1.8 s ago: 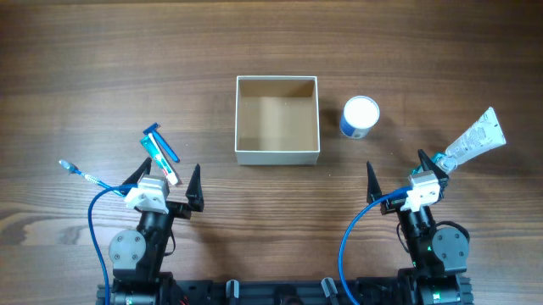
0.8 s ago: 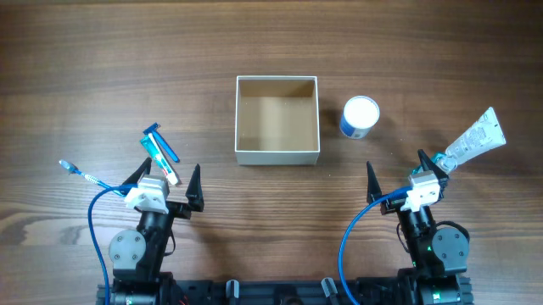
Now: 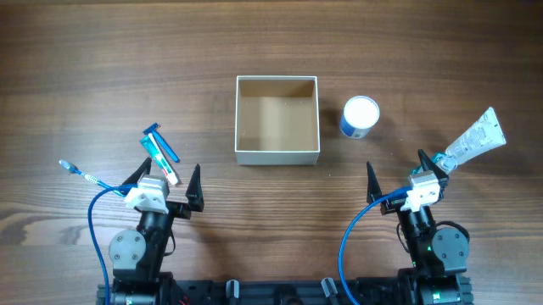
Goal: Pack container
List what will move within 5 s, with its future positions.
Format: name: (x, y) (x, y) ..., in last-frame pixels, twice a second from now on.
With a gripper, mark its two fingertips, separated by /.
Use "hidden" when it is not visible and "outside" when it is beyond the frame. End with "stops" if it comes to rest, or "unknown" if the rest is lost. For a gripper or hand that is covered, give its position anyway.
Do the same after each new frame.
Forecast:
white jar with blue label: (359, 117) (359, 117) (359, 117) (359, 117) (359, 117) (358, 117) (362, 103) (366, 90) hidden (258, 101) (257, 102)
left gripper: (149, 158)/(198, 164) (150, 160)/(197, 164) (156, 148)/(184, 148) (160, 141)/(176, 138) stops
right gripper: (368, 162)/(420, 150) (367, 160)/(416, 151) (370, 116)/(402, 114) (368, 90)/(389, 91) (349, 106)/(377, 105) (343, 114)/(373, 112) (346, 101)/(375, 100) (329, 89)/(357, 89) (246, 97)/(273, 96) (243, 106)/(273, 101) (242, 103)/(274, 99)

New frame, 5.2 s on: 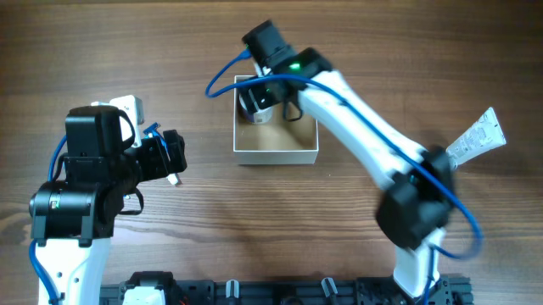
teal mouthwash bottle: hidden (430, 176) (430, 176) (430, 176) (430, 176) (427, 177) (394, 105) (322, 98) (290, 98) (285, 98) (281, 95)
right gripper: (243, 102)/(275, 97) (397, 115)/(416, 123) (426, 161)/(445, 175) (426, 162)/(446, 176) (428, 164)/(443, 174) (428, 165)/(441, 174) (399, 95)/(402, 114) (318, 92)/(329, 97) (283, 93)/(298, 93) (273, 92)/(295, 92) (290, 79)/(315, 83)

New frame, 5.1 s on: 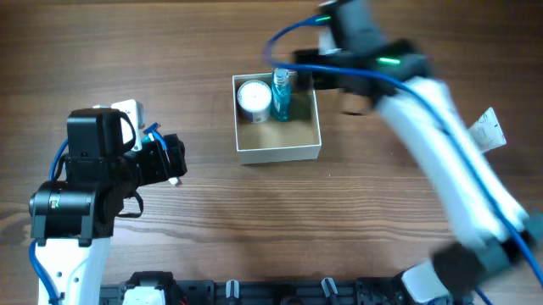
large white lotion tube: (476, 140) (476, 140) (475, 142) (463, 142) (444, 140) (363, 71) (321, 72) (307, 78) (300, 79) stops
right gripper: (299, 75)/(322, 80) (448, 95)/(471, 103) (475, 118)/(491, 125) (472, 123)/(481, 129) (459, 121)/(467, 127) (376, 65)/(380, 73) (325, 65)/(331, 70) (307, 68)/(316, 70) (329, 66)/(344, 67) (413, 65)/(432, 70) (411, 139)/(431, 146)

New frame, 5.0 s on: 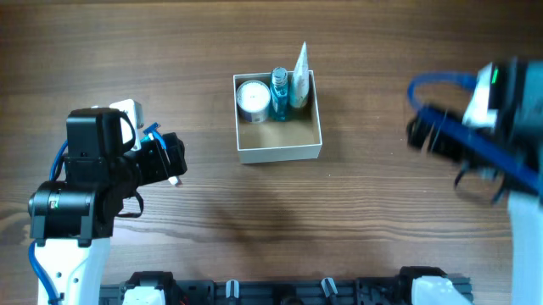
small teal and white toothpaste tube: (160, 159) (160, 159) (160, 159) (158, 161) (148, 169) hidden hidden hidden hidden hidden hidden
left gripper: (160, 142)/(177, 139) (146, 136)/(167, 128) (149, 155)/(170, 143) (153, 165)/(170, 155) (146, 172)/(154, 165) (174, 113)/(182, 109) (188, 110)/(198, 108) (200, 113)/(213, 112) (180, 123)/(199, 118) (157, 139)/(178, 128) (157, 146)/(171, 138)
right gripper: (412, 137)/(433, 144) (388, 167)/(406, 172) (381, 175)/(399, 180) stops

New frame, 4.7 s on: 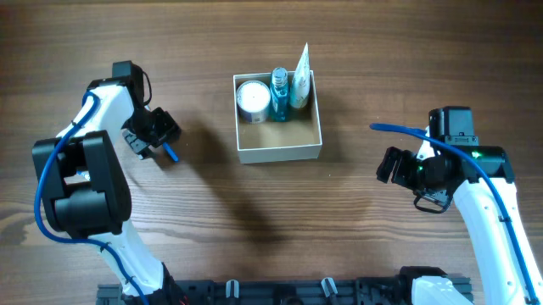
blue disposable razor: (163, 142) (162, 145) hidden (275, 136) (280, 132) (284, 130) stops
left gripper: (156, 146)/(176, 135) (158, 147)/(167, 141) (214, 130)/(220, 126) (258, 133)/(265, 127) (220, 119)/(231, 116) (109, 129)/(124, 124) (67, 161)/(81, 147) (77, 177)/(92, 158) (78, 179)/(95, 160) (80, 180)/(92, 165) (83, 176)/(88, 169)

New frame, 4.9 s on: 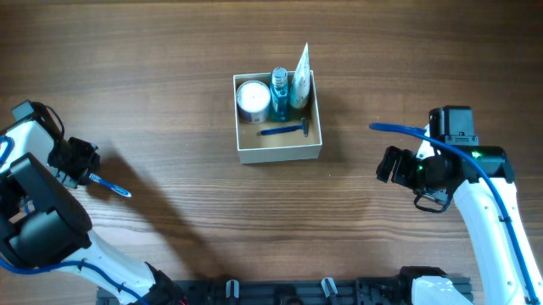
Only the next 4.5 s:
blue and white toothbrush: (96, 179) (99, 177) (165, 131) (238, 107) (276, 125) (277, 130) stops
left gripper: (83, 176)/(88, 169) (85, 176)/(88, 169) (155, 139)/(161, 136) (230, 118)/(236, 120) (263, 129)/(269, 134) (248, 126)/(259, 130) (209, 110)/(225, 111) (158, 103)/(176, 101) (132, 140)/(168, 140) (127, 171)/(175, 176)
right gripper: (381, 175)/(399, 180) (381, 175)/(399, 180) (381, 175)/(399, 180) (381, 175)/(399, 180) (381, 175)/(399, 180) (383, 165)/(401, 169) (388, 138)/(406, 143) (395, 126)/(414, 134) (406, 161)/(444, 171) (410, 187)/(460, 199)

